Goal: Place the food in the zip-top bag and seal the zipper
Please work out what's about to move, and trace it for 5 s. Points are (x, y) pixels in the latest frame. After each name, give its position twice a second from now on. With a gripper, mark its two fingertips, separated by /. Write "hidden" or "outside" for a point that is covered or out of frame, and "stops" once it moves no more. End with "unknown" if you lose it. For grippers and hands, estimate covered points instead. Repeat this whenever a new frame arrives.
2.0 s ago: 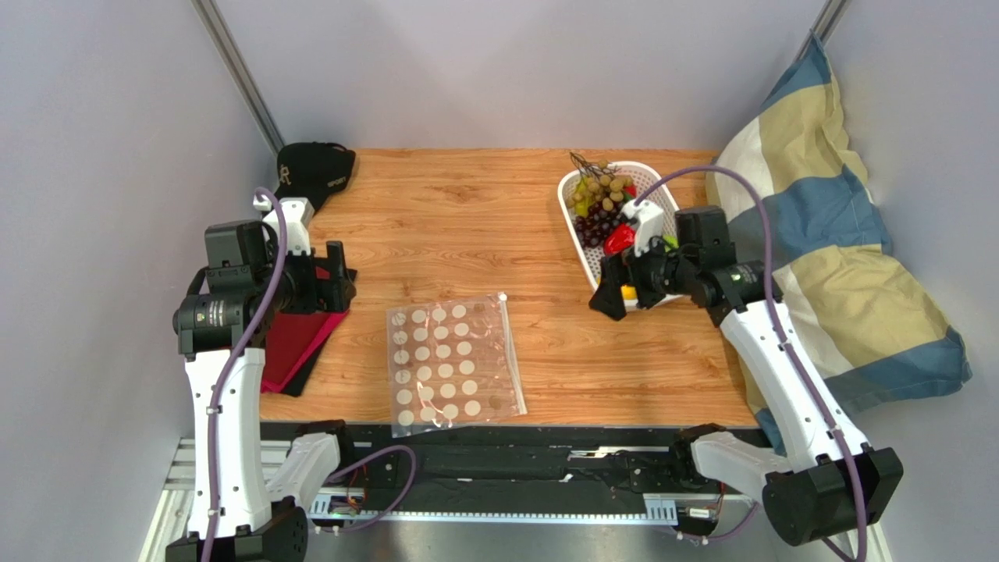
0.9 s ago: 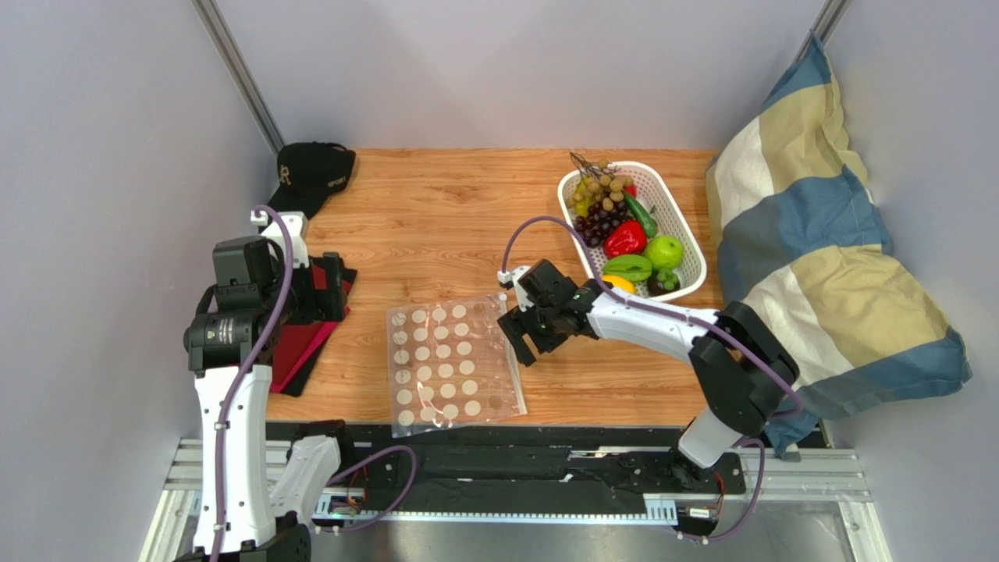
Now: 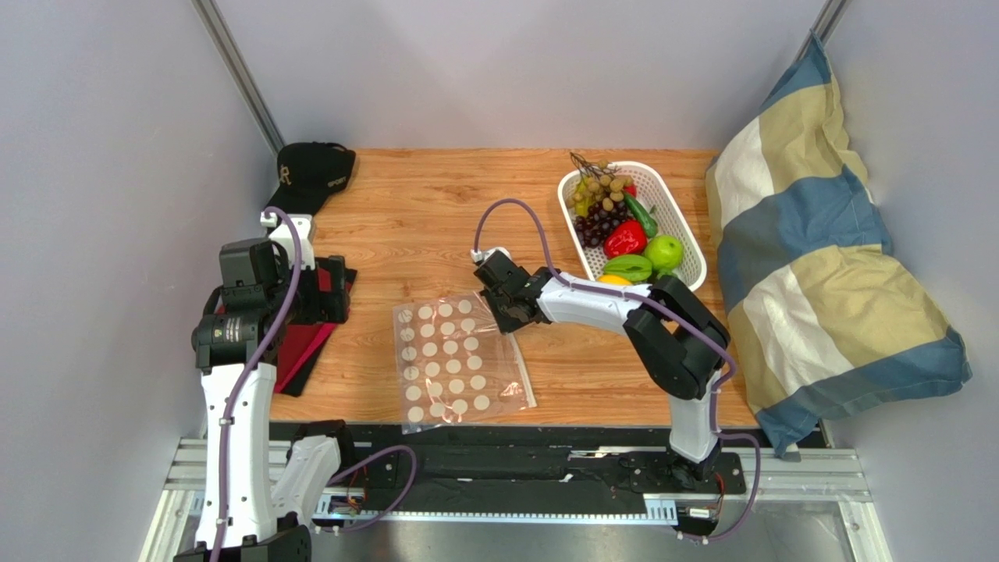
clear zip-top bag with white dots: (460, 361) (471, 326) (467, 320) (470, 322) (489, 308) (508, 285) (504, 281) (501, 287) (495, 282) (499, 288) (493, 265)
robot's left gripper: (299, 297)/(348, 298) (383, 286)/(417, 294) (458, 283)/(475, 285) (486, 293)/(504, 295) (501, 292)/(501, 292) (501, 264)/(501, 264) (496, 257)/(496, 257) (494, 258)/(494, 258) (493, 257)/(493, 257) (491, 259)/(491, 259) (462, 240)/(479, 239)
robot's right gripper: (507, 324)/(507, 324) (503, 283)/(503, 283) (497, 273)/(497, 273) (503, 281)/(503, 281) (494, 274)/(504, 276) (519, 267)/(525, 268) (499, 282)/(502, 282) (493, 292)/(495, 291) (494, 294)/(496, 294) (482, 291)/(485, 290) (484, 266)/(484, 266)

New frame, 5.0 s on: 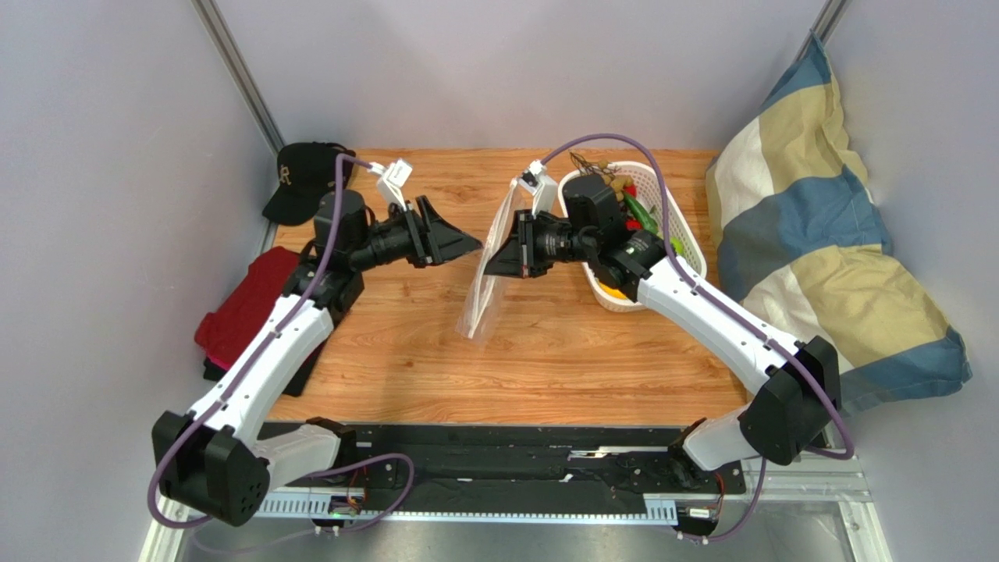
clear zip-top bag with white dots: (495, 265) (445, 267) (466, 293) (467, 297) (477, 303) (477, 288) (476, 305) (465, 312) stops
robot's left gripper: (468, 244)/(481, 243) (385, 239)/(410, 231) (402, 276)/(425, 275) (458, 283)/(481, 281) (475, 287)/(486, 286) (442, 281)/(442, 281) (444, 292)/(444, 292) (463, 290)/(463, 290) (474, 289)/(474, 289) stops
robot's right gripper: (484, 269)/(484, 269) (437, 256)/(437, 256) (478, 302)/(478, 302) (484, 302)/(484, 302) (483, 304)/(483, 304) (533, 283)/(533, 283) (532, 295)/(533, 295) (526, 274)/(555, 263) (605, 249)/(639, 239) (648, 251)/(683, 240) (649, 255)/(678, 235)

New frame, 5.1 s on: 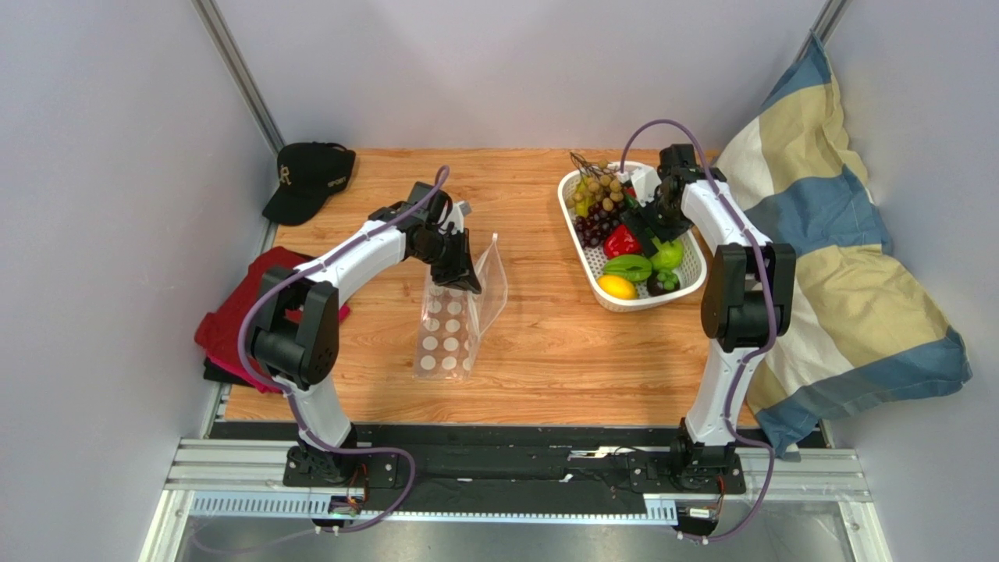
clear zip-top bag with white dots: (459, 312) (459, 312) (461, 311) (470, 308) (483, 311) (477, 312) (491, 300) (492, 288) (488, 284) (481, 287) (477, 290)
green apple: (665, 251) (665, 251) (663, 213) (593, 204) (508, 260) (522, 293) (517, 299) (509, 292) (493, 302) (474, 320) (464, 326)
robot's left gripper: (481, 290)/(481, 290) (482, 289)/(482, 289) (485, 288)/(485, 288) (493, 285)/(493, 285) (504, 280)/(504, 280) (504, 280)/(504, 280) (506, 274)/(506, 274) (501, 268)/(501, 268) (481, 263)/(481, 263) (441, 276)/(441, 276) (452, 275)/(452, 275)
robot's right gripper: (649, 255)/(678, 235) (650, 267)/(673, 245) (648, 224)/(674, 206) (581, 201)/(604, 197) (492, 257)/(506, 252) (506, 307)/(523, 289) (497, 302)/(518, 275) (521, 283)/(545, 264) (531, 278)/(531, 278) (538, 263)/(538, 263) (542, 265)/(562, 253)

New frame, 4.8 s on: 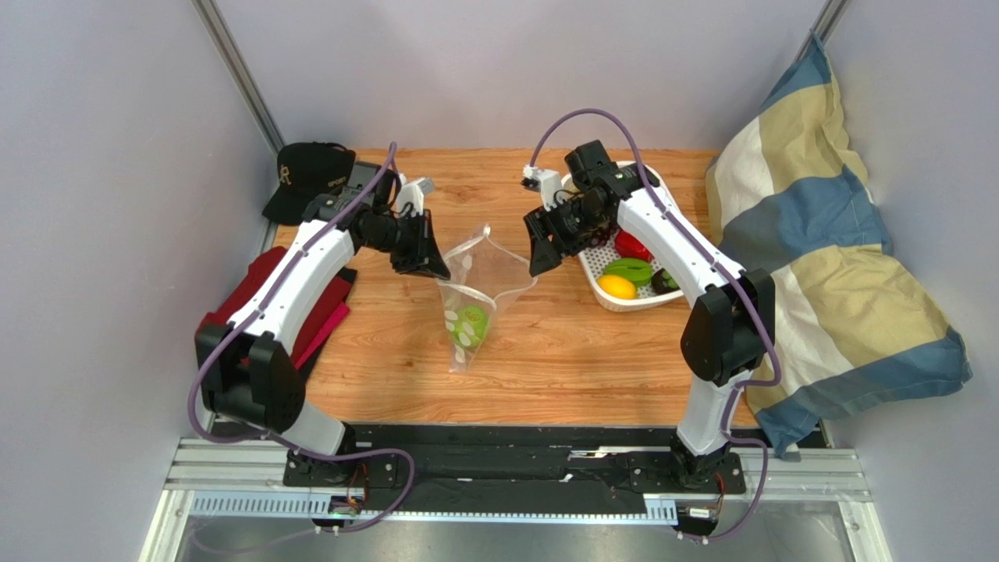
red bell pepper: (637, 242) (637, 242) (637, 242) (639, 245) (634, 231) (544, 195) (498, 264) (481, 298) stops
yellow lemon: (618, 287) (618, 287) (618, 287) (618, 287) (618, 287) (618, 287) (618, 287) (618, 287) (618, 287) (610, 279) (606, 272)
robot's right gripper: (534, 272)/(550, 261) (599, 217)/(626, 205) (621, 238)/(646, 218) (625, 258)/(647, 235) (628, 237)/(648, 218) (530, 196)/(547, 190) (475, 267)/(495, 258) (470, 278)/(500, 259) (587, 273)/(618, 258) (629, 283)/(653, 268) (627, 275)/(651, 257)

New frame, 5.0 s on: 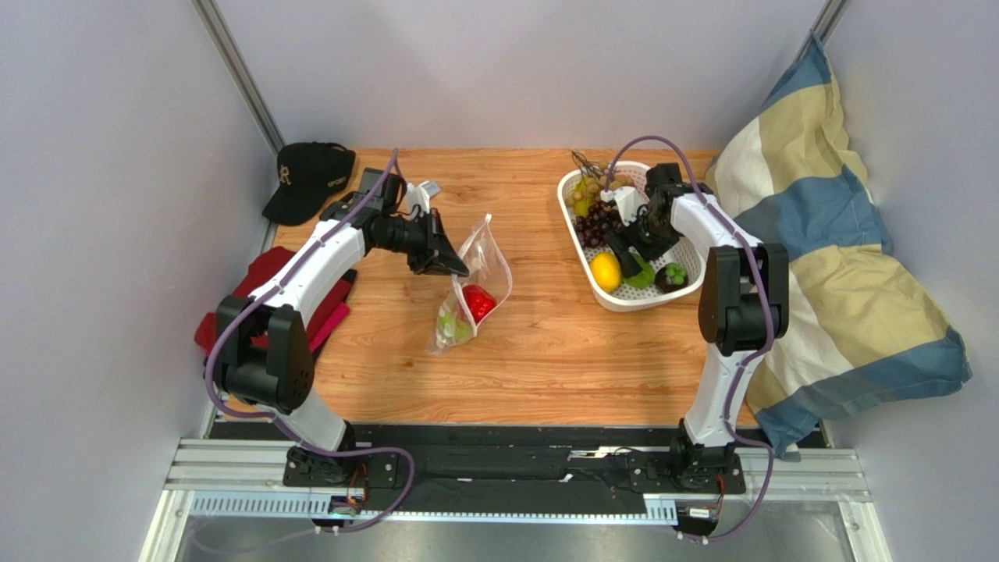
green apple: (456, 323) (456, 323) (456, 323) (456, 323) (455, 320) (449, 319) (444, 315) (438, 312) (451, 307) (473, 318) (482, 317)
green starfruit: (638, 270) (638, 267) (613, 240) (489, 249) (487, 269) (488, 279) (488, 285) (483, 293) stops
robot's left gripper: (468, 272)/(468, 272) (468, 273)/(468, 273) (469, 273)/(469, 273) (471, 270)/(471, 270) (470, 271)/(470, 271) (472, 271)/(472, 271) (471, 271)/(471, 271) (470, 274)/(470, 274) (445, 267)/(445, 267) (410, 274)/(443, 273) (440, 278)/(469, 288)
robot's right gripper: (627, 275)/(651, 257) (631, 277)/(647, 264) (622, 232)/(642, 221) (486, 255)/(502, 248) (480, 280)/(499, 276) (482, 277)/(511, 265) (507, 290)/(523, 284) (503, 293)/(509, 292) (496, 285)/(496, 285) (487, 285)/(487, 285) (486, 268)/(486, 268)

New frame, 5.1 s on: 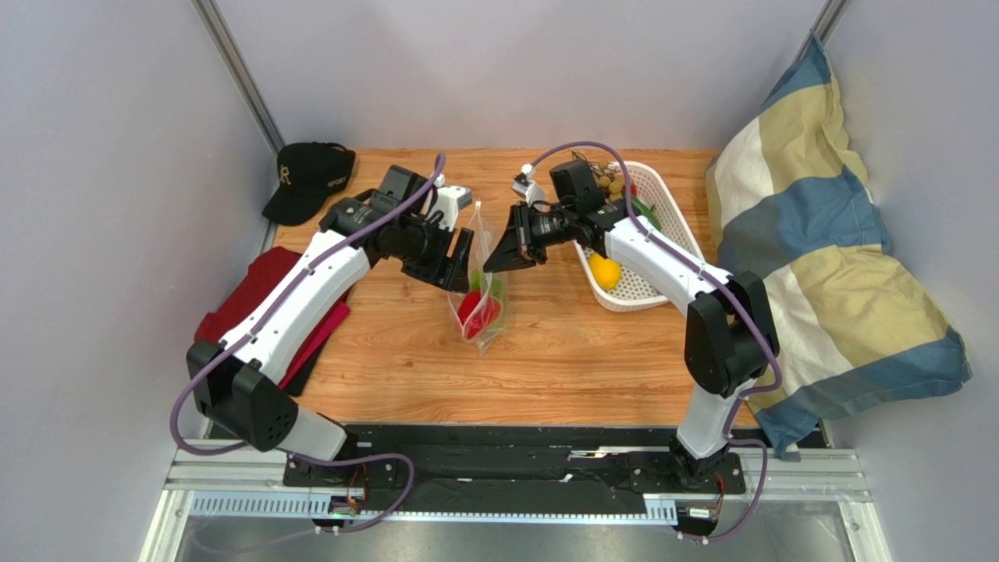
green apple: (482, 317) (459, 314) (450, 331) (451, 331) (451, 331) (451, 331) (451, 331) (462, 336) (465, 341) (461, 346) (509, 331)
red bell pepper: (479, 312) (464, 311) (477, 310) (484, 301) (484, 301) (484, 301) (484, 301) (484, 303) (490, 306) (486, 313) (509, 298)
green starfruit: (481, 292) (461, 293) (449, 309) (448, 309) (448, 309) (448, 309) (448, 309) (454, 308) (455, 309) (453, 312) (489, 304)
yellow lemon: (606, 270) (606, 270) (606, 270) (606, 270) (606, 272) (608, 267) (541, 211) (489, 260) (479, 266) (478, 273) (489, 275)
robot's left gripper: (441, 279)/(467, 288) (430, 280)/(430, 280) (459, 283)/(459, 283) (466, 286)/(466, 286) (466, 286)/(466, 286) (467, 286)/(467, 286) (469, 285)/(469, 285) (474, 279)/(474, 279) (473, 279)/(473, 279) (470, 283)/(470, 283) (452, 284)/(452, 284)
robot's right gripper: (485, 267)/(485, 267) (513, 268)/(513, 268) (536, 276)/(541, 274) (591, 252)/(619, 243) (598, 263)/(630, 254) (604, 273)/(625, 268) (552, 213)/(572, 205) (481, 266)/(499, 258) (507, 247)/(533, 235) (519, 275)/(519, 275) (510, 264)/(510, 264)

